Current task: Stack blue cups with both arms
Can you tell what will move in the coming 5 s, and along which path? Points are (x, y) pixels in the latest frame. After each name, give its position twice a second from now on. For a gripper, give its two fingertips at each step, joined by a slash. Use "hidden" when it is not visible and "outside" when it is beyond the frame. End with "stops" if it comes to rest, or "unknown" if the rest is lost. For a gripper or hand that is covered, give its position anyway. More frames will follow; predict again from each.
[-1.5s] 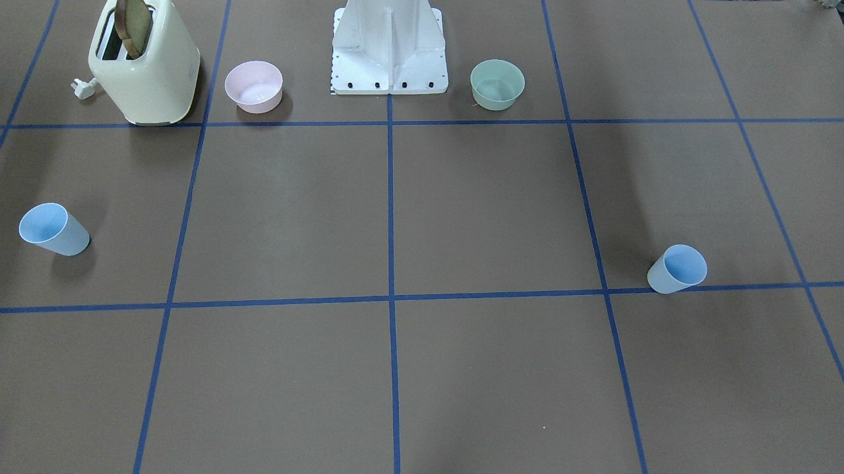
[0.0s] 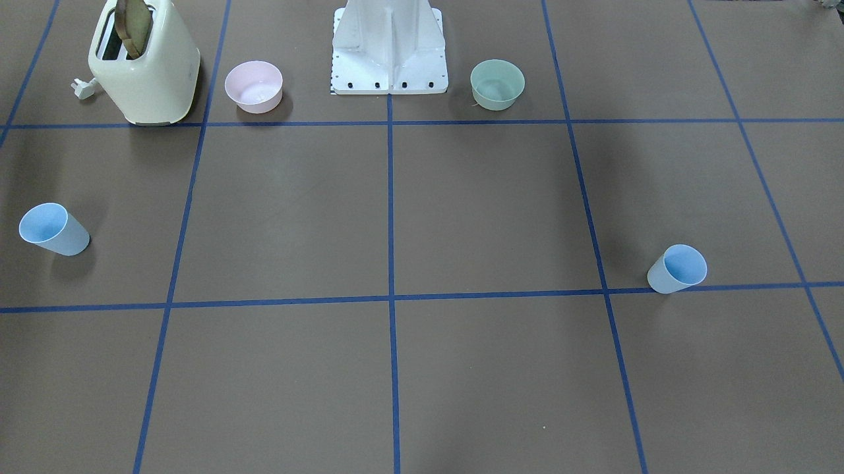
light blue cup: (678, 269) (678, 269) (678, 269) (678, 269) (678, 269) (678, 269) (660, 260) (581, 241) (467, 216) (403, 201) (396, 198)
robot's left gripper: outside outside outside (810, 243)/(757, 227) (751, 267)/(703, 259) (720, 284)/(682, 276) (683, 274)/(680, 273) (634, 249)/(632, 248) (472, 220)/(470, 220) (417, 202)/(415, 202) (411, 205)/(409, 205)

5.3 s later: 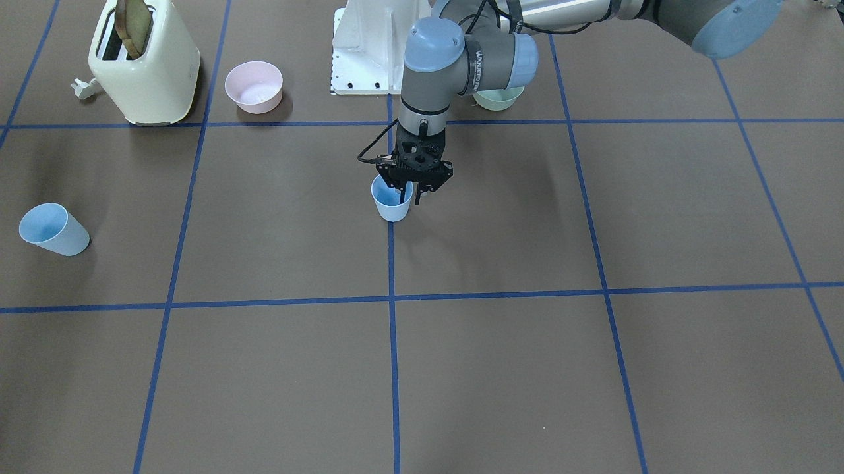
light blue cup: (54, 229) (54, 229) (54, 229) (54, 229) (54, 229) (54, 229) (58, 229) (62, 229) (94, 226) (203, 213) (312, 201)
robot's left gripper: (412, 205)/(407, 204) (450, 206)/(405, 198) (614, 228)/(559, 215) outside/(798, 214) outside outside outside outside outside outside outside
robot's right gripper: outside outside outside outside outside (29, 217)/outside (47, 230)/outside (37, 238)/(30, 240) (53, 243)/(51, 243) (196, 247)/(194, 247) (324, 203)/(322, 203)

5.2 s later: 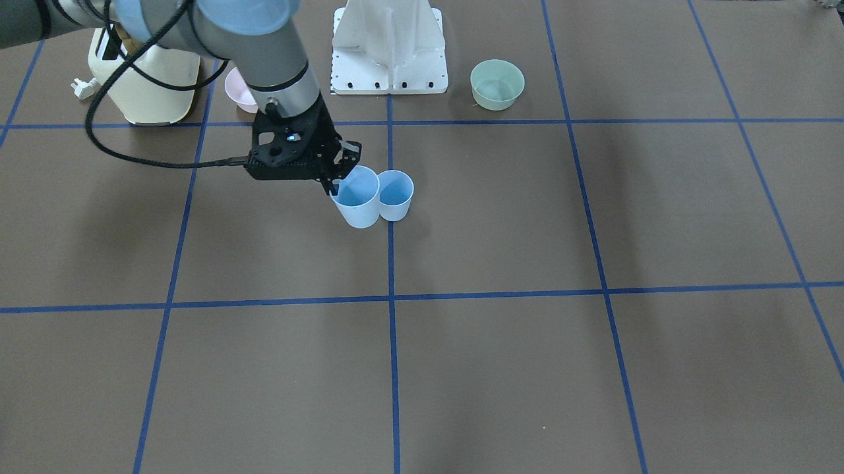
light blue cup: (356, 196) (368, 189) (379, 183) (390, 177) (390, 184) (390, 190) stops
robot's right gripper: (351, 187)/(349, 187) (368, 171)/(367, 171) (372, 169)/(370, 169) (377, 170)/(367, 169) (384, 176)/(338, 174) (284, 229)/(225, 227) (32, 264)/outside outside outside outside outside

